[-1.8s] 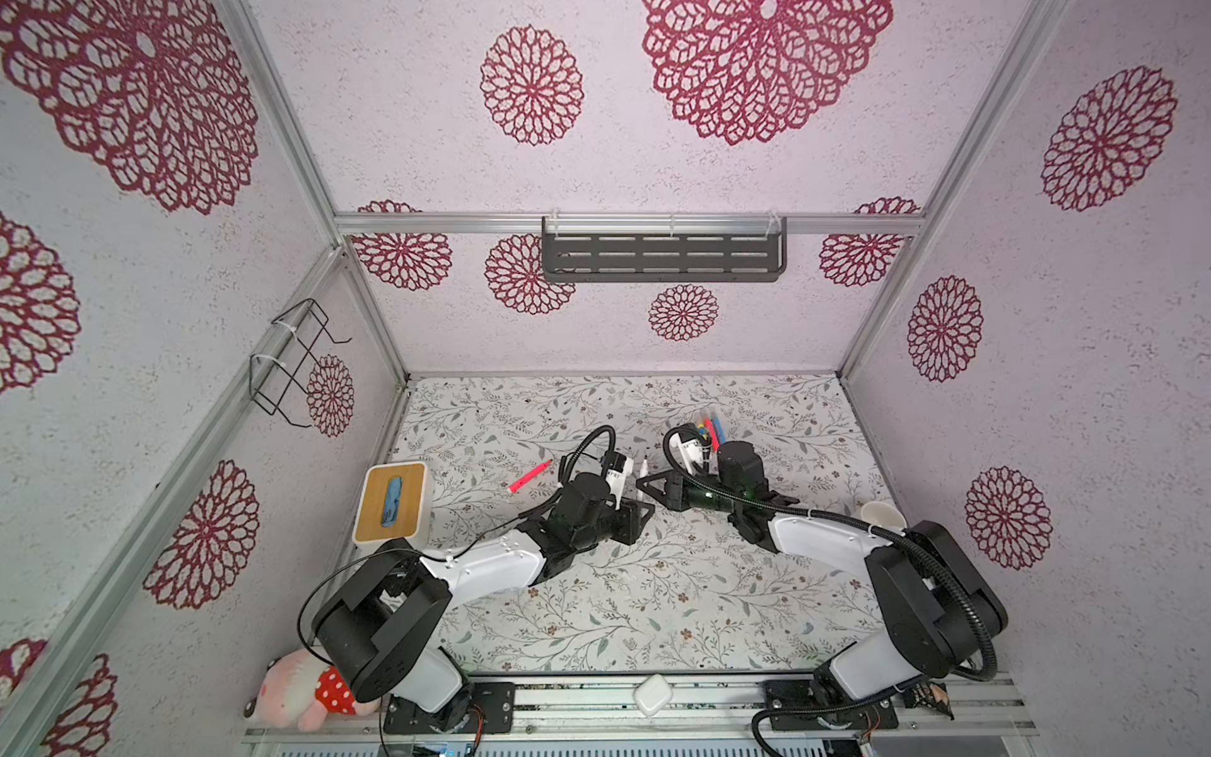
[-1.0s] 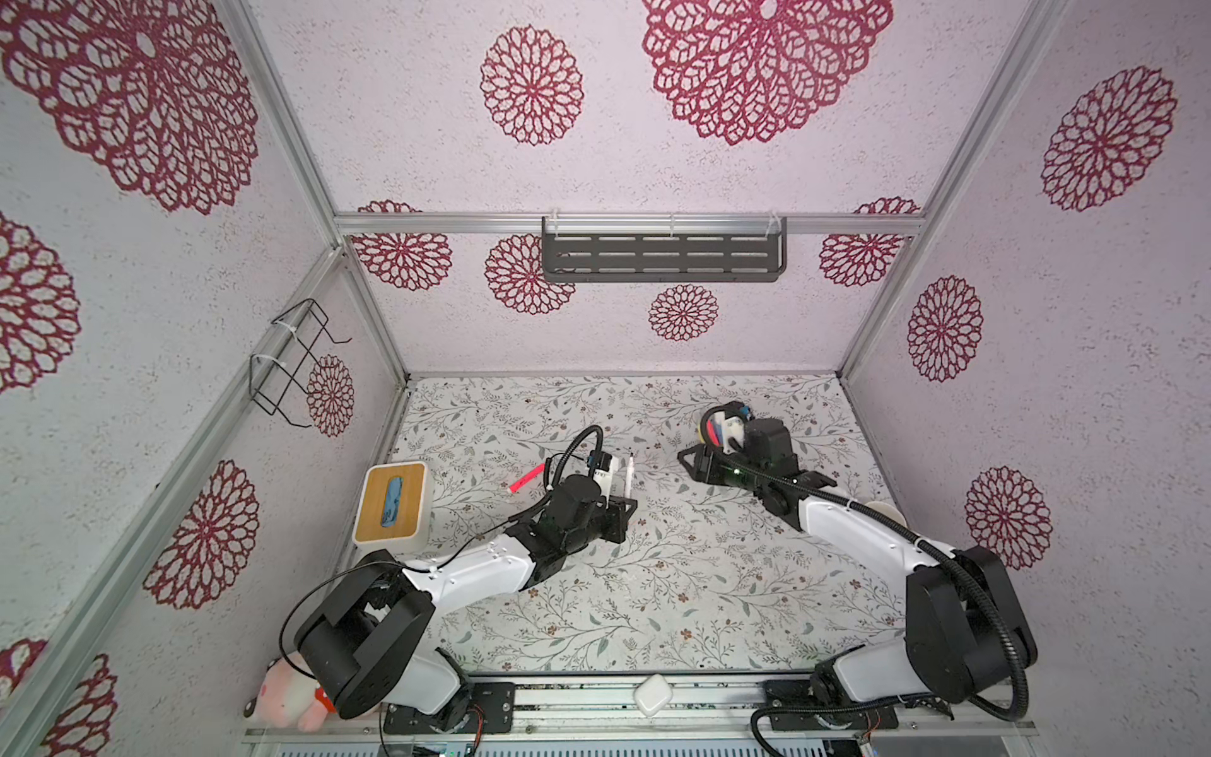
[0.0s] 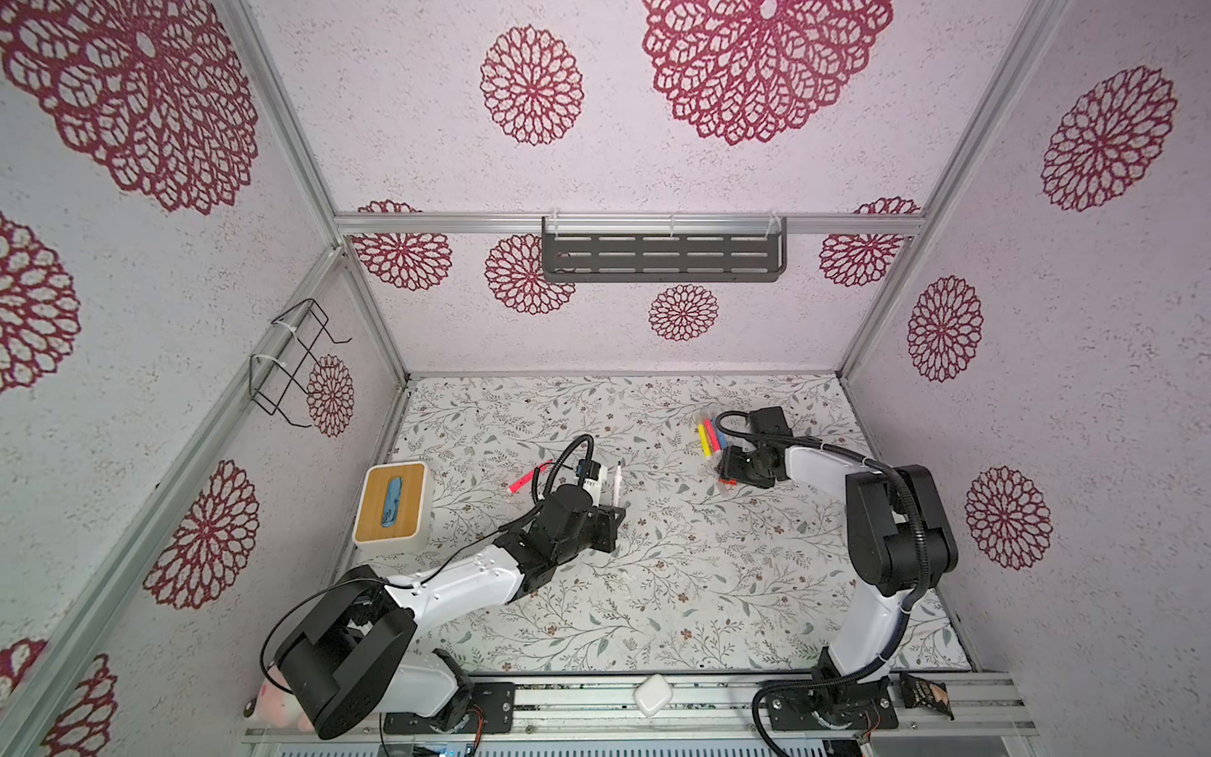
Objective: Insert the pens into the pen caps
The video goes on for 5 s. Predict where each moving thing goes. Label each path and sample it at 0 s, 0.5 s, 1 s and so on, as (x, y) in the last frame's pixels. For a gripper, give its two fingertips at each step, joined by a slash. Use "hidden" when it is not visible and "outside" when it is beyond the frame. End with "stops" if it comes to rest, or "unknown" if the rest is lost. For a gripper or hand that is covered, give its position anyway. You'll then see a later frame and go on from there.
white pen: (617, 488) (615, 488) (608, 490) (604, 490) (602, 492) (602, 492) (613, 492) (627, 492) stops
red pen cap: (729, 481) hidden (702, 479) (705, 479) hidden hidden hidden hidden (649, 439) (640, 449) (638, 455)
robot's left gripper: (616, 512)/(622, 513) (612, 512)/(619, 514) (607, 512)/(613, 513) (603, 512)/(610, 513) (602, 513)/(609, 514) (601, 514)/(608, 515) (609, 518)/(616, 520) (634, 523)/(640, 525) (642, 516)/(648, 518) stops
robot's right gripper: (719, 469)/(744, 475) (706, 472)/(728, 477) (686, 471)/(708, 475) (687, 462)/(705, 463) (693, 472)/(710, 471) (698, 473)/(705, 472) (681, 454)/(688, 454) (660, 427)/(663, 428) (648, 428)/(651, 428) (638, 438)/(641, 437) (635, 449)/(638, 448)

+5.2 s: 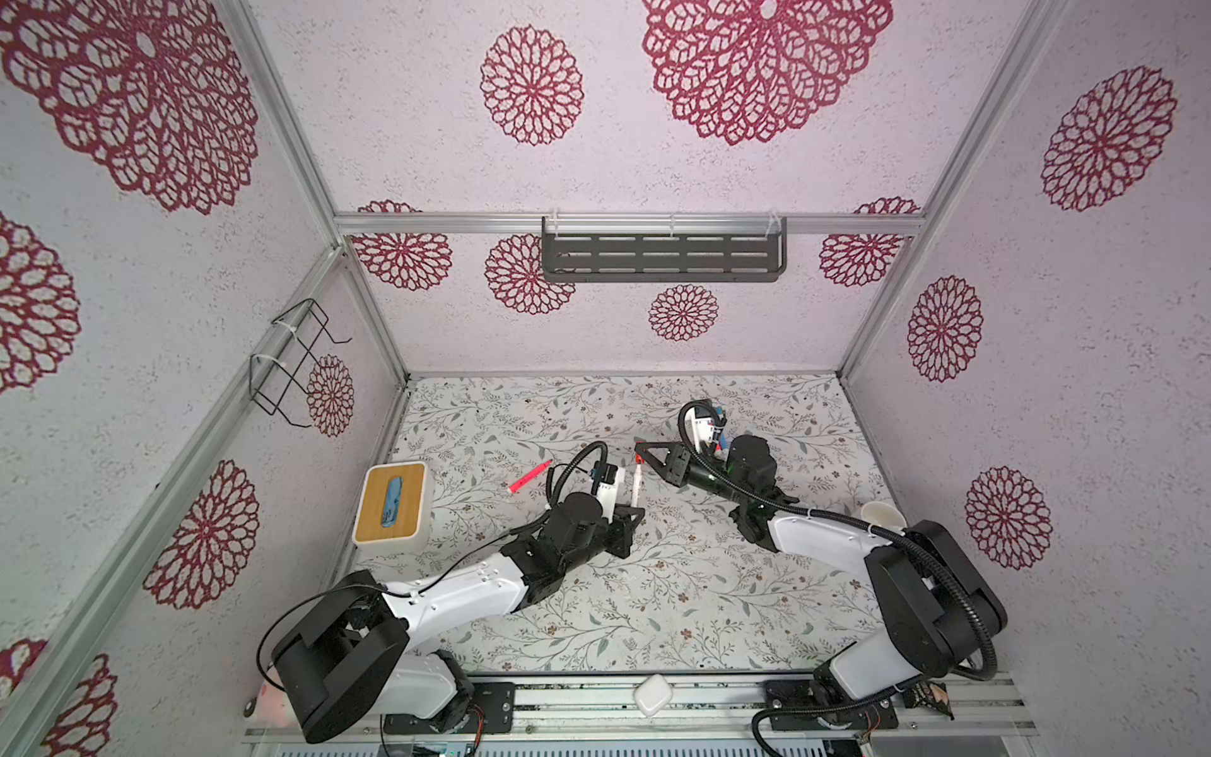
robot's right gripper: (636, 447)/(639, 447) (637, 437)/(640, 437) (634, 445)/(637, 444) (634, 457)/(638, 456) (635, 478)/(646, 473) (671, 418)/(699, 415) (643, 430)/(666, 423) (624, 433)/(642, 426) (617, 433)/(631, 428) (620, 432)/(625, 431) (621, 452)/(626, 450)

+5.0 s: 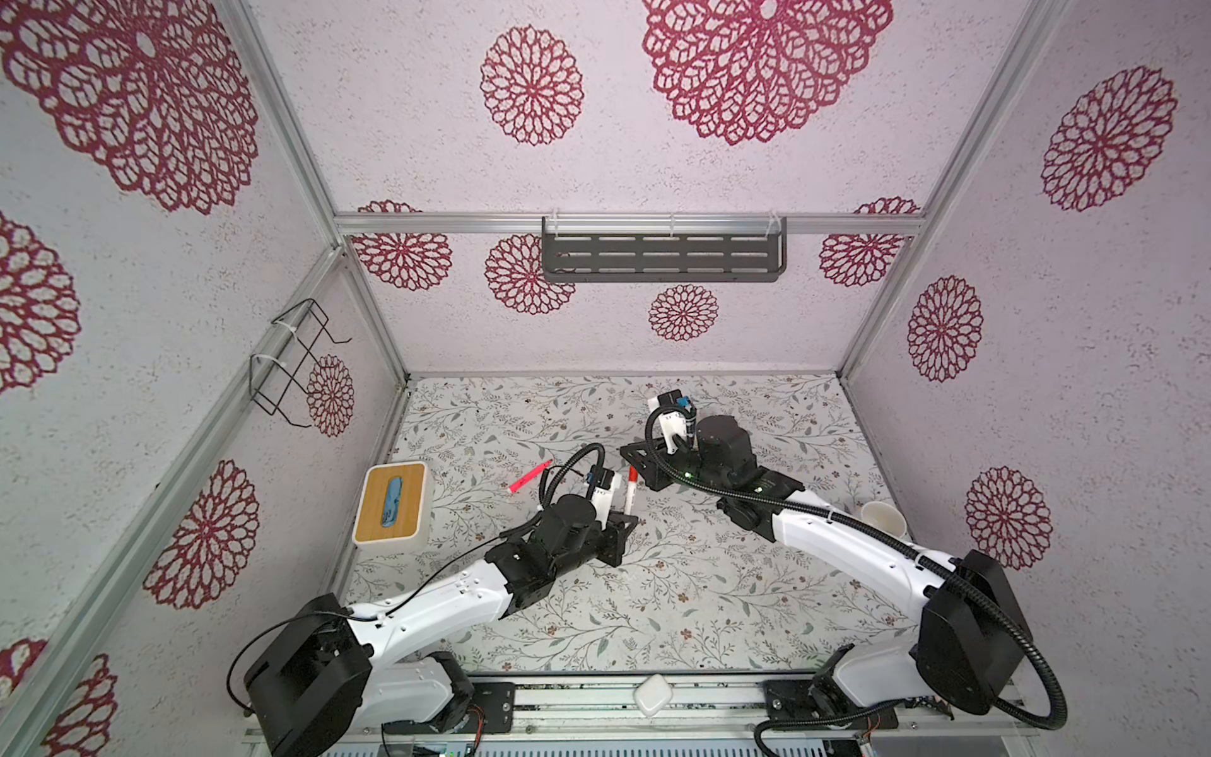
white pen: (630, 496) (621, 509) (613, 517) (589, 462) (578, 433) (587, 443) (604, 450) (609, 450) (649, 445) (681, 446) (697, 443)
red pen cap: (634, 471) (624, 483) (617, 490) (585, 436) (570, 406) (579, 414) (600, 422) (607, 422) (645, 411) hidden hidden
robot's left gripper: (628, 515)/(635, 518) (619, 524)/(625, 526) (611, 533)/(617, 536) (591, 441)/(596, 443) (586, 450)/(592, 452) (597, 462)/(603, 465) (612, 472)/(618, 474) (618, 472)/(624, 475) (577, 471)/(604, 472) (559, 486)/(587, 485) (555, 489)/(583, 487)
robot's right gripper: (621, 454)/(626, 452) (615, 464)/(620, 463) (610, 476)/(615, 475) (610, 586)/(611, 585) (631, 537)/(644, 529) (634, 465)/(646, 454) (604, 451)/(614, 440) (603, 449)/(606, 446) (643, 432)/(648, 430) (675, 425)/(680, 425) (692, 427)/(701, 426)

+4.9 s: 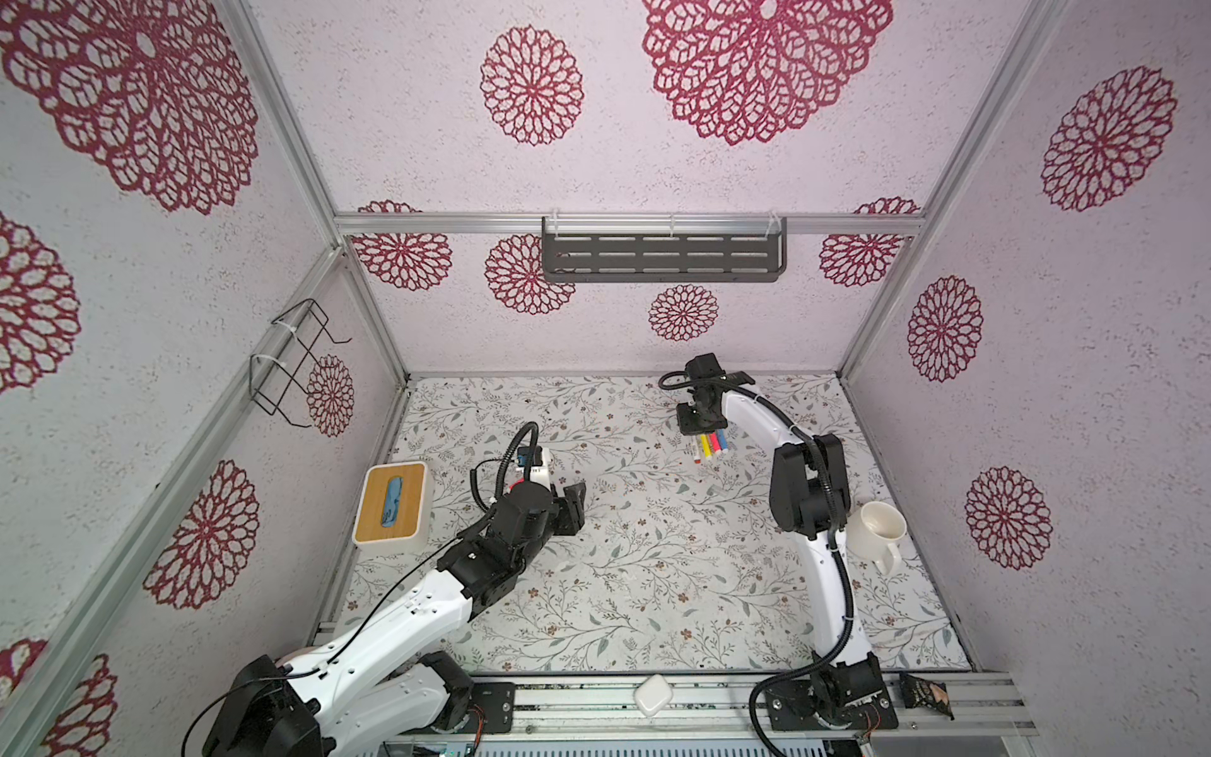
pink highlighter pen: (530, 475) (530, 475) (530, 475) (530, 475) (530, 475) (530, 475) (530, 475) (530, 475) hidden hidden (585, 490)
robot's left gripper: (555, 488)/(583, 487) (555, 489)/(583, 488) (554, 490)/(582, 489) (551, 490)/(580, 488) (549, 491)/(578, 489) (549, 493)/(577, 490) (524, 488)/(550, 479) (515, 473)/(538, 467) (516, 481)/(535, 477) (526, 486)/(532, 485) (568, 493)/(574, 493)
robot's right gripper: (690, 427)/(696, 426) (690, 433)/(707, 430) (653, 429)/(669, 426) (653, 441)/(669, 439) (671, 437)/(689, 436) (674, 441)/(694, 439) (650, 431)/(672, 426) (636, 504)/(653, 496) (633, 515)/(648, 508) stops

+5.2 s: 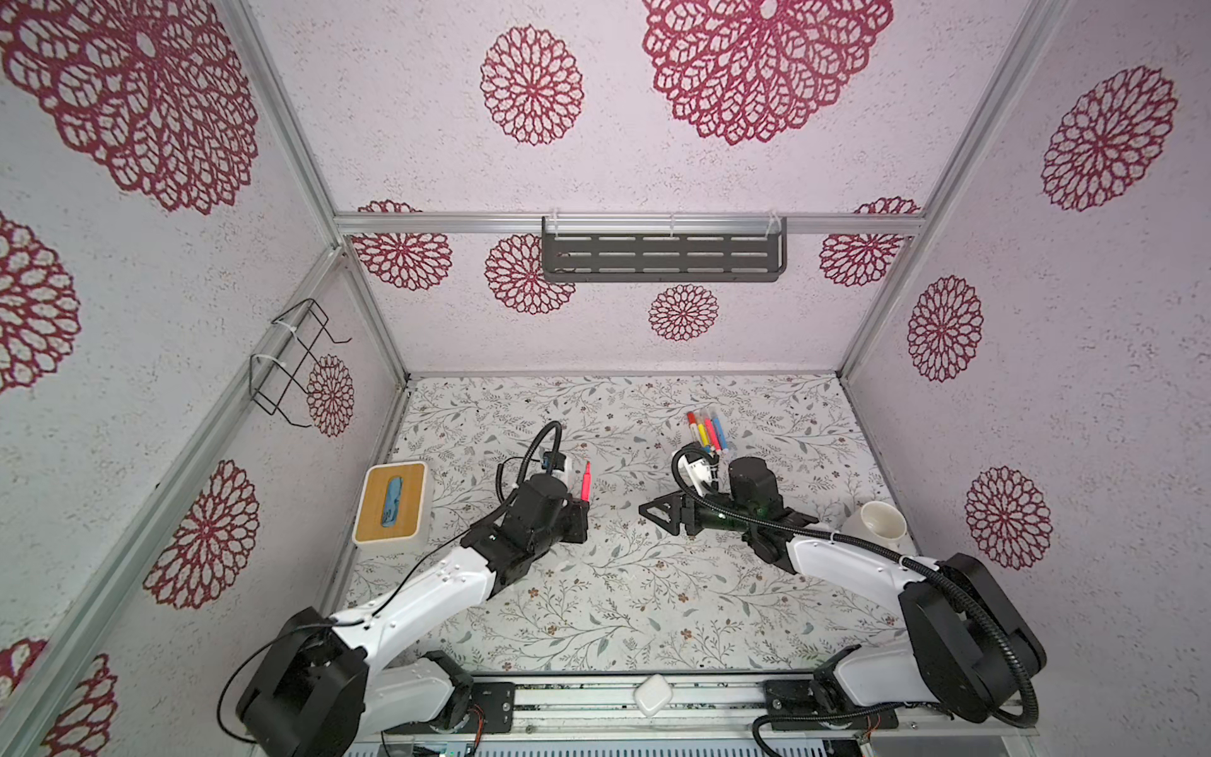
pink highlighter pen: (585, 490) (598, 510) (594, 526) (591, 526) (598, 527) (608, 519) (616, 517) (618, 529) (619, 537) (620, 535) (619, 527)
robot's left gripper: (582, 506)/(588, 507) (594, 525)/(601, 526) (589, 542)/(595, 543) (588, 538)/(594, 540) (591, 538)/(610, 543) (610, 524)/(617, 526) (612, 498)/(619, 499) (618, 532)/(624, 534) (624, 542)/(630, 544) (626, 538)/(632, 540) (625, 530)/(631, 532)
robot's right gripper: (640, 510)/(654, 503) (623, 498)/(632, 494) (593, 500)/(604, 494) (578, 509)/(587, 505) (587, 516)/(591, 514) (596, 508)/(599, 506) (663, 455)/(681, 455) (693, 467)/(721, 469) (705, 470)/(731, 472) (700, 487)/(724, 489) (689, 492)/(713, 494)

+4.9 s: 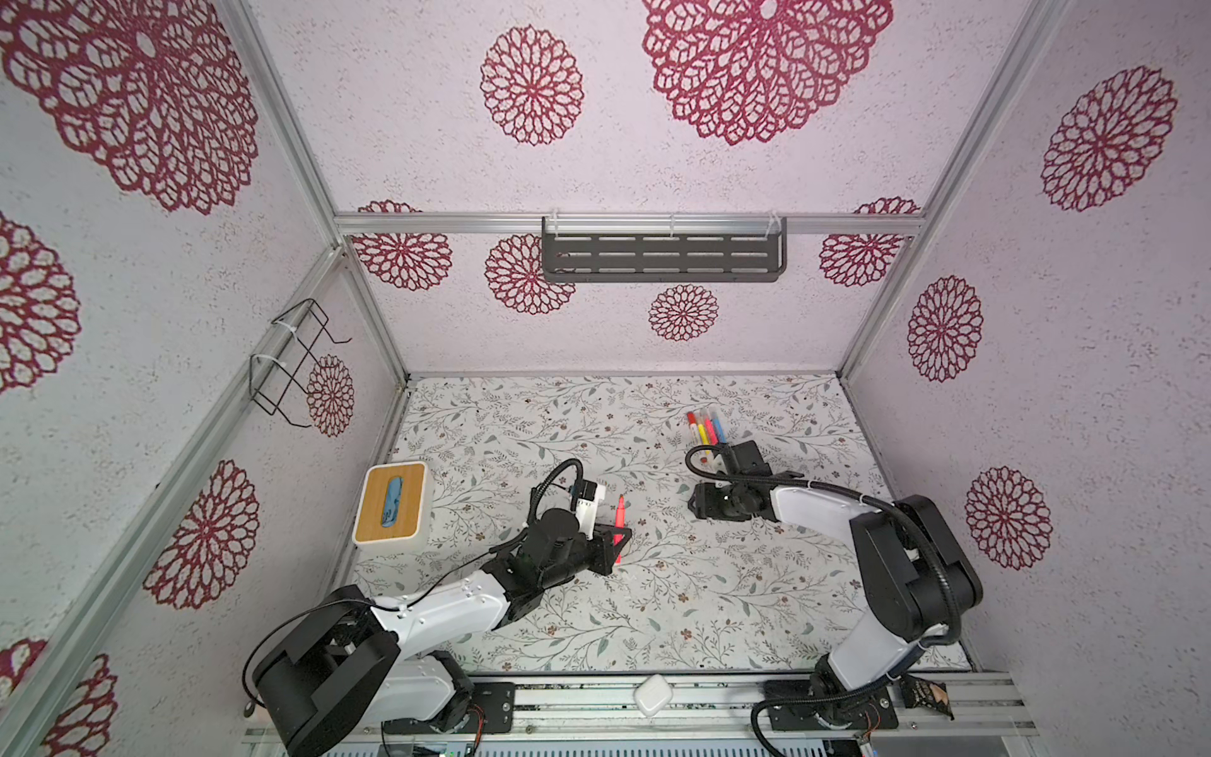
pink highlighter pen: (619, 528) (619, 524) (615, 522) (615, 522) (613, 522) (613, 524) (613, 524) (613, 524) (627, 528) (648, 522) (656, 518)
clear pen cap: hidden (708, 502) (708, 502) hidden hidden (708, 502) (708, 502) (708, 502) (687, 468) (674, 459) (662, 462)
robot's left gripper: (624, 532)/(630, 534) (626, 528)/(631, 530) (621, 526)/(627, 527) (620, 526)/(626, 527) (619, 527)/(625, 528) (618, 529)/(624, 530) (618, 528)/(624, 530) (618, 528)/(624, 530) (631, 532)/(637, 534) (658, 530)/(664, 533) (665, 521)/(671, 523)
robot's right gripper: (691, 505)/(714, 507) (687, 469)/(711, 470) (693, 484)/(717, 484) (696, 497)/(721, 497) (701, 495)/(724, 495) (705, 496)/(723, 494) (708, 500)/(722, 498) (709, 498)/(716, 497) (687, 463)/(692, 462) (677, 442)/(680, 441) (659, 455)/(662, 454)

